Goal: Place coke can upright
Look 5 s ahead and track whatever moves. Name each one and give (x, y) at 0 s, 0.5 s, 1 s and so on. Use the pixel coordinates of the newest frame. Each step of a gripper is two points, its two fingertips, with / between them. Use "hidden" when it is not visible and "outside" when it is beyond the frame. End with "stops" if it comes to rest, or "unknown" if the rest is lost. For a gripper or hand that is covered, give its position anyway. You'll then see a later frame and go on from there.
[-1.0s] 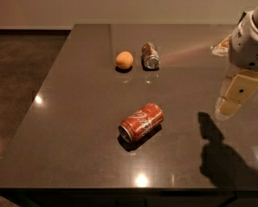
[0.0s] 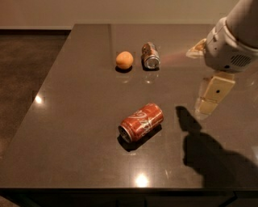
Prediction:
red coke can: (141, 123) (141, 123) (141, 123) (141, 123) (141, 123) (142, 122) (143, 119) (156, 104) (166, 88) (170, 80) (172, 72)
robot gripper: (200, 117)/(187, 55) (177, 124)/(157, 64) (164, 134)/(135, 77) (156, 141)/(123, 88) (150, 144)/(119, 97) (145, 144)/(119, 105) (139, 135)/(126, 110) (149, 116)/(141, 92) (156, 97)/(154, 73) (159, 84)/(163, 63) (161, 74)/(168, 55)

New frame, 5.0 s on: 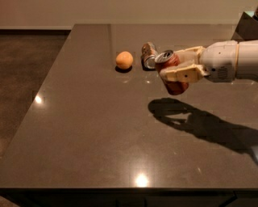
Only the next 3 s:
red coke can: (172, 72) (172, 71) (170, 72) (166, 74) (165, 77) (165, 81) (164, 85)
robot gripper: (161, 74)/(168, 55) (162, 69)/(173, 55) (161, 69)/(173, 56) (158, 72)/(171, 59) (156, 77)/(173, 61) (153, 83)/(176, 63) (151, 89)/(179, 64)

